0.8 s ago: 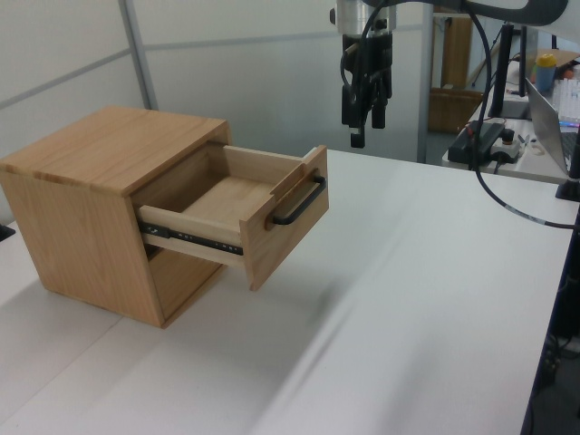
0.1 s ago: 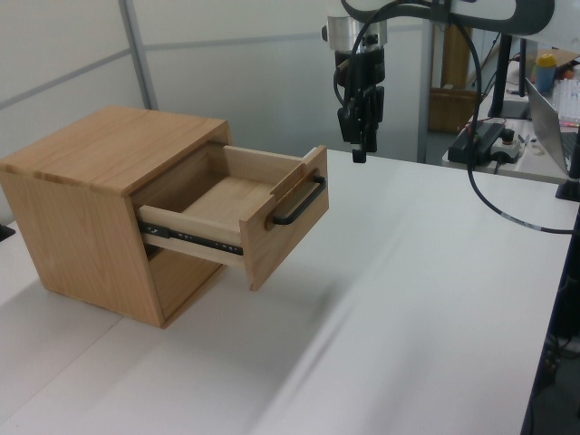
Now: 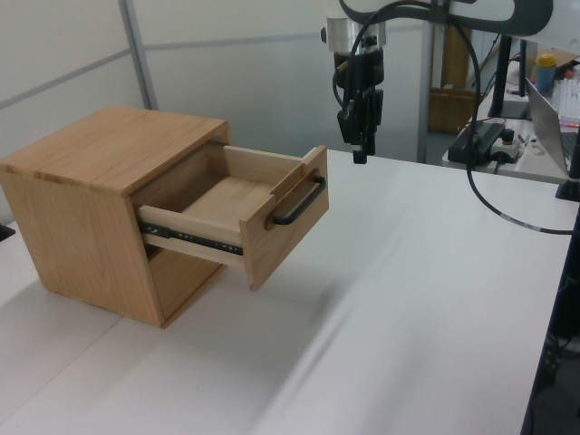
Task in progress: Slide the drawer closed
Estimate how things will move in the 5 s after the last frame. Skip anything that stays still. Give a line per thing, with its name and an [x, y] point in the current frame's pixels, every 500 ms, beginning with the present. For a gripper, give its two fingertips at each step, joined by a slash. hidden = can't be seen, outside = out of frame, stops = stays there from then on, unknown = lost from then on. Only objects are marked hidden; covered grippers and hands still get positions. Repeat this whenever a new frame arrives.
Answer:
wooden drawer with black handle: [236, 205] [236, 205] [234, 205] [212, 200] [182, 194] [159, 189] [147, 185] stops
gripper: [367, 156]/[359, 164] [351, 175]/[351, 175] [318, 206]/[318, 206] [290, 211]/[290, 211] [253, 209]/[253, 209] [228, 199]/[227, 199] [204, 194]/[204, 194] [217, 188]/[217, 188] [310, 176]/[309, 177] [350, 150]/[337, 161] [364, 138]/[338, 157]

